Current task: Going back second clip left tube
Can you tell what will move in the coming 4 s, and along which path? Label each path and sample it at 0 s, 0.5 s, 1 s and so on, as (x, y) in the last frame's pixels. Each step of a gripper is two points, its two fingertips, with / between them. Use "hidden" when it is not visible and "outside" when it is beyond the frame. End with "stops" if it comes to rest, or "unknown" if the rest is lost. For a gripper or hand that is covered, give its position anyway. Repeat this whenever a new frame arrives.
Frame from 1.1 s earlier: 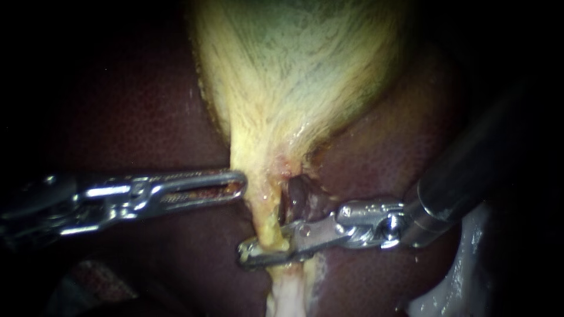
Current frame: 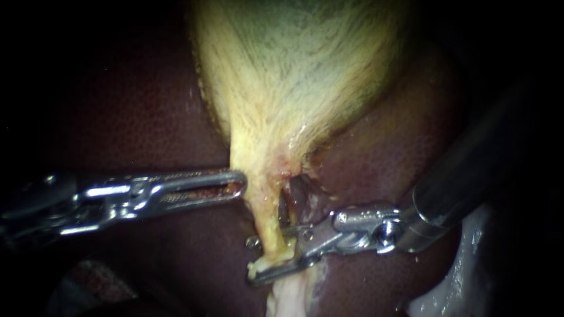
white surgical clip: (271, 259) (267, 266) (263, 271) (265, 269) (268, 260) (271, 250) stops
left gripper: (246, 179)/(244, 188) (245, 179)/(244, 188) (245, 179)/(243, 188) (244, 178)/(242, 188) (244, 178)/(242, 188) (243, 178)/(241, 188) (246, 177)/(244, 186) (257, 174)/(255, 183) (268, 172)/(266, 180)
right gripper: (247, 242)/(250, 281) (239, 244)/(246, 288) (233, 248)/(243, 295) (233, 259)/(245, 307) (246, 241)/(256, 290) (292, 204)/(296, 255) (331, 187)/(336, 241) (336, 185)/(342, 240) (341, 182)/(347, 238)

